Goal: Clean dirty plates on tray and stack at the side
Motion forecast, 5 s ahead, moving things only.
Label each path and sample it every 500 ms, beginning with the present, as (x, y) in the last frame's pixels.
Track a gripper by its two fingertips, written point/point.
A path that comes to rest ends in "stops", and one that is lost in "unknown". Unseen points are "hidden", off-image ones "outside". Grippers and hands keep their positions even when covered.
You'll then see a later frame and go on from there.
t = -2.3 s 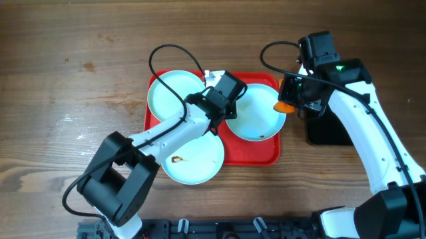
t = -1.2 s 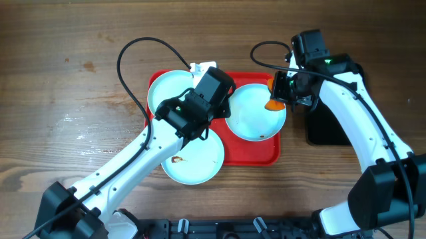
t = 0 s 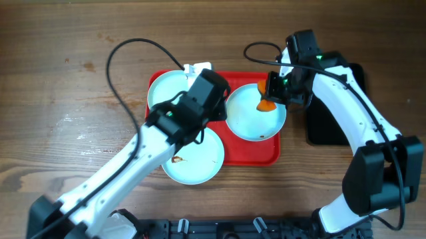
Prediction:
pale blue plate with a small speck: (256, 112) (256, 112) (256, 112) (256, 112) (257, 112) (262, 113) (264, 111) (268, 109) (276, 104) (256, 83) (236, 70)
orange sponge: (266, 96) (280, 68) stops
robot's left gripper: (214, 99)/(216, 99) (217, 111)/(234, 110) (223, 104)/(223, 104) (218, 110)/(230, 108) (229, 112)/(237, 111) (233, 113)/(238, 112) (237, 112)/(237, 112) (240, 109)/(240, 109) (249, 105)/(249, 105) (236, 90)/(236, 90) (207, 79)/(207, 79)
robot's right gripper: (266, 96)/(267, 97) (280, 71)/(280, 71) stops

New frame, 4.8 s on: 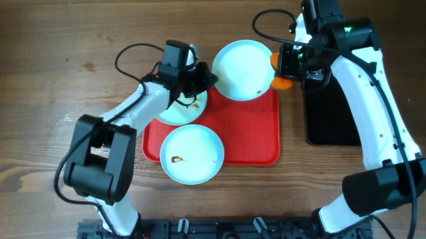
pale blue plate with a small speck: (244, 70) (231, 70) (228, 70) (229, 74) (241, 94) (248, 104) (248, 104) (255, 102) (264, 100) (233, 70) (161, 57)
robot's left gripper: (218, 79)/(218, 79) (203, 75)/(203, 75) (200, 75)/(200, 75) (198, 69)/(198, 69) (207, 72)/(207, 72) (217, 105)/(230, 105) (219, 119)/(229, 117) (225, 116)/(225, 116) (238, 105)/(238, 105) (214, 79)/(214, 79) (143, 70)/(143, 70)

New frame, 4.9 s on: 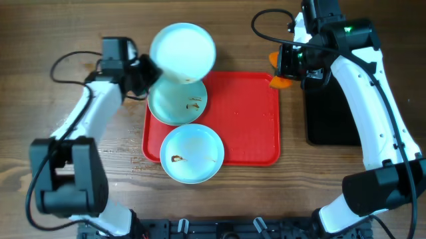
pale blue plate with a small speck: (182, 53) (75, 72) (60, 99) (70, 112) stops
pale green plate: (177, 98) (177, 98) (177, 98) (177, 98) (177, 98) (184, 98) (203, 101) (222, 103) (225, 105) (227, 106) (228, 107)
orange sponge: (280, 70) (280, 70) (280, 70) (280, 70) (280, 69) (279, 70) (278, 72) (278, 74) (259, 91) (238, 103) (224, 113)
robot's left gripper: (162, 72)/(162, 71) (65, 98)/(65, 98) (57, 132)/(57, 132) (72, 151)/(73, 133) (132, 117)/(142, 104) (159, 129)/(171, 119) (169, 115)/(169, 115) (196, 111)/(196, 111) (201, 112)/(201, 112) stops
robot's right gripper: (280, 72)/(280, 72) (280, 72)/(280, 72) (280, 72)/(280, 72) (280, 71)/(280, 72) (280, 71)/(280, 71) (280, 71)/(280, 71) (280, 71)/(280, 71) (278, 75)/(278, 75) (264, 86)/(264, 86) (223, 112)/(224, 112) (220, 114)/(220, 114)

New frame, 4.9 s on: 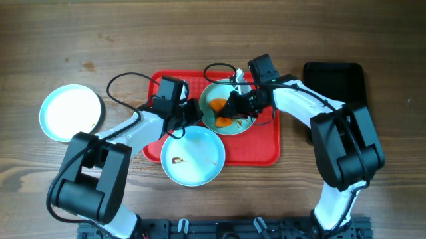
pale green plate: (228, 107) (229, 108) (229, 109) (228, 109) (227, 110) (228, 116) (231, 113) (235, 102) (230, 91) (179, 72) (121, 80)
pale blue plate: (193, 156) (193, 156) (192, 157) (190, 158) (189, 158) (183, 158) stops
orange sponge: (222, 113) (235, 115) (249, 114) (252, 90) (221, 95) (233, 111) (252, 103) (261, 84) (267, 71) (273, 70) (274, 73)
robot's left gripper: (202, 114)/(202, 114) (203, 116)/(203, 116) (203, 119)/(203, 119) (202, 121)/(202, 121) (202, 120)/(202, 120) (202, 120)/(202, 120) (204, 121)/(204, 121) (205, 113)/(205, 113) (209, 102)/(209, 102) (158, 87)/(158, 87) (110, 97)/(110, 97)
robot's right gripper: (220, 115)/(220, 115) (226, 122)/(226, 122) (253, 114)/(253, 114) (251, 90)/(252, 90) (221, 97)/(221, 97) (228, 117)/(228, 117) (255, 111)/(255, 111) (263, 80)/(264, 80) (265, 77)/(265, 77) (274, 72)/(274, 72) (274, 75)/(275, 75)

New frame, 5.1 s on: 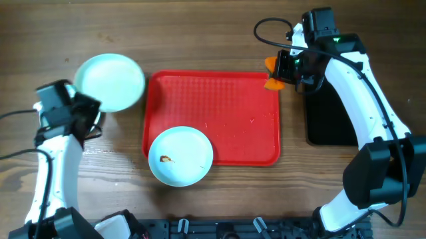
pale green plate: (110, 82) (66, 102) (69, 110) stops
pale blue plate: (180, 157) (180, 157) (180, 157) (180, 157) (182, 155) (188, 149) (198, 129) (198, 123) (212, 119) (217, 122) (218, 127)
orange sponge: (274, 74) (273, 75) (272, 76) (272, 78) (271, 80) (268, 81) (259, 86) (226, 103) (218, 105) (211, 109) (202, 114)
robot's left gripper: (93, 106)/(93, 106) (53, 134)/(53, 134) (61, 147)/(60, 124) (118, 116)/(119, 114) (145, 174)/(160, 163) (162, 167)/(163, 167) (168, 135)/(169, 135) (173, 136)/(174, 135) (196, 136)/(196, 136) (188, 131)/(188, 131) (193, 138)/(193, 138)
robot's right gripper: (274, 75)/(275, 75) (273, 76)/(273, 76) (273, 77)/(273, 77) (273, 78)/(274, 78) (272, 82)/(273, 82) (271, 82)/(271, 82) (258, 88)/(258, 88) (219, 104)/(219, 104) (218, 107)/(218, 107) (209, 111)/(209, 111) (200, 118)/(200, 118)

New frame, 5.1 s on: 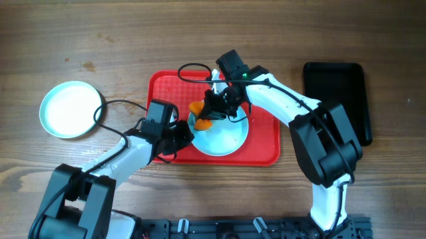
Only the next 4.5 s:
pale blue plate: (218, 127) (223, 124) (240, 106) (237, 110) (232, 109) (234, 118) (238, 133) (235, 122) (233, 112) (234, 106)
orange sponge: (200, 116) (208, 125) (237, 115) (224, 119) (216, 109) (227, 111) (240, 123) (240, 105) (240, 87) (256, 90)
robot's left gripper: (193, 138)/(193, 138) (193, 138)/(193, 138) (194, 139)/(194, 139) (195, 131)/(205, 127) (196, 132)/(205, 127) (196, 134)/(205, 129) (196, 134)/(205, 129) (196, 136)/(204, 131) (196, 136)/(204, 131) (201, 127)/(205, 123)
robot's right gripper: (200, 118)/(200, 118) (201, 130)/(201, 130) (240, 116)/(241, 116) (216, 125)/(217, 126) (211, 103)/(211, 103) (247, 109)/(247, 109) (225, 129)/(225, 129) (221, 107)/(222, 107) (223, 95)/(223, 95) (262, 90)/(262, 90)

